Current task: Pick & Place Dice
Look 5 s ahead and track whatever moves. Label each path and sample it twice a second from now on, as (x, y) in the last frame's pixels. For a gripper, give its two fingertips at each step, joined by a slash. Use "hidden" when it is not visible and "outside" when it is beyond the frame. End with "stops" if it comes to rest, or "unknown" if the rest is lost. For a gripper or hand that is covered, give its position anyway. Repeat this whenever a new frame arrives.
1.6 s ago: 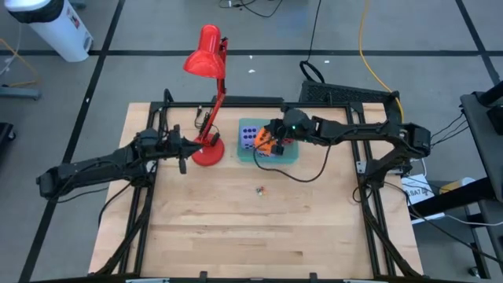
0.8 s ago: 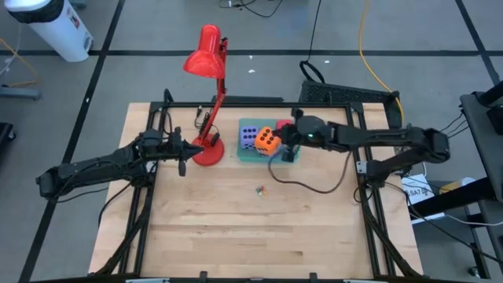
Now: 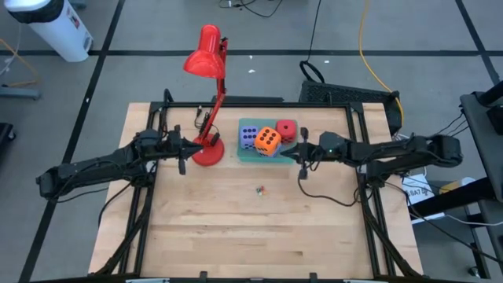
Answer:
large orange die: (267, 141) (263, 139) (258, 137) (257, 136) (259, 135) (261, 133) (264, 129) (266, 124) (268, 123) stops
large purple die: (248, 137) (247, 134) (246, 132) (245, 131) (246, 131) (246, 131) (246, 129) stops
robot's right gripper: (280, 152)/(280, 152) (268, 140)/(268, 140) (256, 143)/(256, 143) (256, 125)/(256, 125) (257, 122)/(257, 122) (259, 135)/(259, 135) (267, 122)/(267, 122) (273, 120)/(273, 120) (278, 124)/(278, 124) (281, 126)/(281, 126) (278, 129)/(278, 129)

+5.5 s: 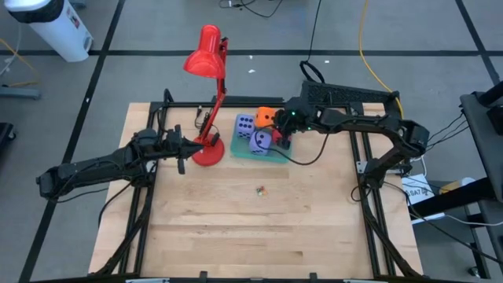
robot's right gripper: (271, 126)/(271, 126) (269, 126)/(269, 126) (262, 141)/(262, 141) (287, 148)/(287, 148) (296, 152)/(296, 152) (294, 146)/(294, 146) (291, 150)/(291, 150) (292, 152)/(292, 152) (290, 159)/(290, 159) (283, 171)/(283, 170) (266, 175)/(267, 169)

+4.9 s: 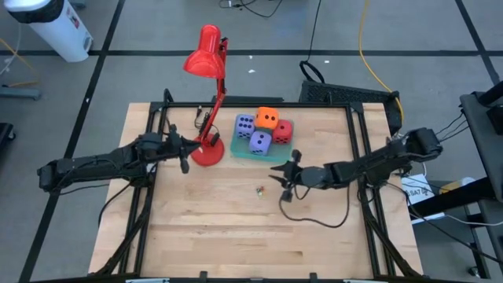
robot's right gripper: (270, 174)/(271, 168) (265, 182)/(266, 176) (267, 192)/(269, 185) (262, 194)/(264, 188) (264, 196)/(267, 190) (264, 197)/(267, 190) (263, 197)/(265, 191) (262, 198)/(264, 192) (260, 199)/(263, 193) (263, 197)/(264, 196) (263, 201)/(263, 199)

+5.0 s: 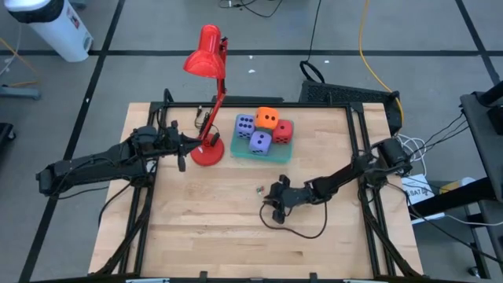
robot's left gripper: (203, 141)/(203, 142) (203, 139)/(204, 141) (204, 140)/(204, 142) (204, 145)/(204, 146) (205, 151)/(205, 152) (222, 172)/(222, 173) (244, 186)/(244, 188) (264, 184)/(265, 192) (262, 183)/(264, 192) (257, 185)/(259, 194) (256, 182)/(257, 191)
robot's right gripper: (263, 201)/(263, 199) (265, 175)/(265, 172) (273, 151)/(274, 148) (272, 153)/(276, 143) (278, 147)/(278, 146) (290, 156)/(290, 156) (293, 161)/(293, 161) stops

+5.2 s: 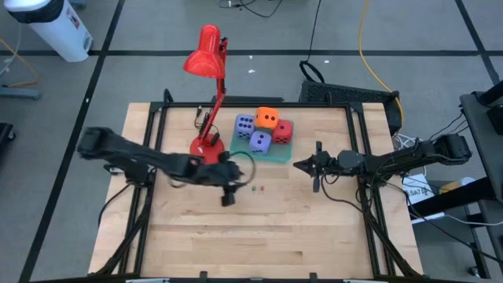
tiny yellow-green die: hidden (185, 207) (185, 253) (186, 265) stops
robot's left gripper: (246, 174)/(247, 184) (212, 182)/(213, 193) (238, 195)/(238, 205) (252, 188)/(253, 197) (254, 184)/(254, 193) (255, 184)/(255, 193) (255, 183)/(255, 192) (257, 185)/(256, 193) (258, 185)/(258, 191) (258, 188)/(258, 191) (258, 194)/(258, 196)

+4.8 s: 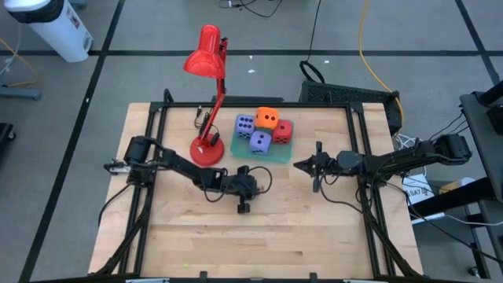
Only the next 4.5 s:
robot's left gripper: (258, 193)/(258, 195) (258, 192)/(258, 194) (250, 161)/(250, 164) (249, 139)/(250, 142) (247, 137)/(253, 152) (230, 165)/(229, 167) (212, 173)/(212, 173) (205, 170)/(205, 170) (204, 161)/(204, 162) (202, 155)/(202, 155)
robot's right gripper: (293, 164)/(293, 164) (293, 165)/(293, 165) (293, 164)/(293, 164) (293, 164)/(293, 164) (293, 165)/(293, 163) (293, 168)/(293, 165) (293, 175)/(293, 171) (285, 185)/(286, 175) (276, 203)/(277, 190) (266, 195)/(269, 184)

